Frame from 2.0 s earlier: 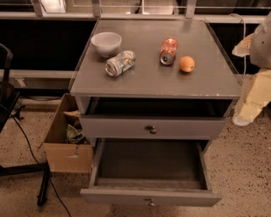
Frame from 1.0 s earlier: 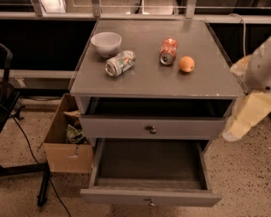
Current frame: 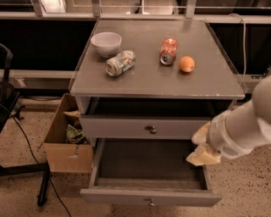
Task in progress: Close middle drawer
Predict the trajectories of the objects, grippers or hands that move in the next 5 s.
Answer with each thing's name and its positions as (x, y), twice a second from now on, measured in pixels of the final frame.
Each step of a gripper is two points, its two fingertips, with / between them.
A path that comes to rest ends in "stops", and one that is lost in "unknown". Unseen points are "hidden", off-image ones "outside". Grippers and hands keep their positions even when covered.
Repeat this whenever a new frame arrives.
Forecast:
robot gripper: (187, 159)/(193, 140) (188, 156)/(190, 149) (190, 158)/(191, 155) (198, 180)/(199, 177) (205, 198)/(205, 194) (204, 211)/(204, 208) (200, 215)/(200, 215) (198, 215)/(199, 215) (196, 215)/(196, 215) (193, 215)/(193, 215) (190, 215)/(191, 215)

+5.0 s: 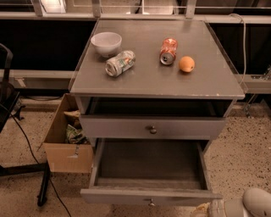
gray wooden drawer with metal knob: (151, 172) (151, 172) (151, 172) (151, 171) (151, 168) (151, 165) (151, 160) (151, 153) (150, 145) (150, 145) (150, 143)
robot gripper: (190, 215)/(191, 215) (191, 215)/(191, 213) (190, 211)/(190, 208) (187, 206)/(187, 203) (184, 201)/(185, 199) (182, 198)/(183, 195) (179, 191)/(180, 188) (176, 184)/(177, 182) (173, 178)/(174, 175) (172, 175)/(173, 172) (169, 168)/(169, 166)

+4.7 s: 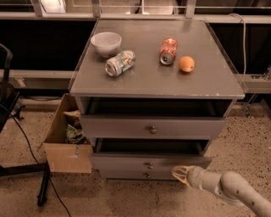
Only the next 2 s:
gray wooden drawer with metal knob: (150, 145) (150, 142) (150, 140) stops
robot gripper: (171, 173)/(172, 171) (167, 166)/(167, 164) (164, 164)/(165, 162) (163, 167)/(164, 165) (165, 174)/(165, 171)

